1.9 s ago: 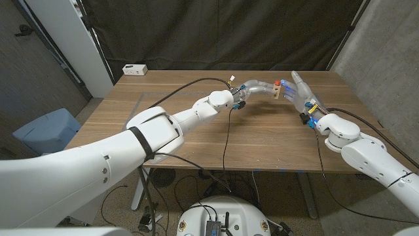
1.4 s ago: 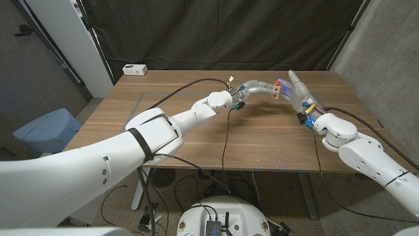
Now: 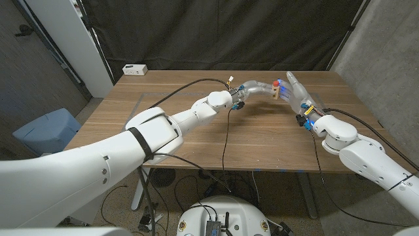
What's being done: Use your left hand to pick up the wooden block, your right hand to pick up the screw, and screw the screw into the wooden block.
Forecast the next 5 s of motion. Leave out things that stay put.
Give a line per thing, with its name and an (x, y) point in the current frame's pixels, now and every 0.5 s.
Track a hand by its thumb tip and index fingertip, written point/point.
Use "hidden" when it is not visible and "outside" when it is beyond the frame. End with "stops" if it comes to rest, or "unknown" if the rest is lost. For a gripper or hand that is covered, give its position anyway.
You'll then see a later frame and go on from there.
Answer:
right robot hand: (288, 72)/(278, 80) (289, 73)/(278, 81) (288, 75)/(278, 83) (288, 76)/(276, 87) (292, 77)/(281, 87) (297, 76)/(285, 85) (297, 74)/(286, 84) (295, 72)/(283, 82) (292, 71)/(280, 80) stops

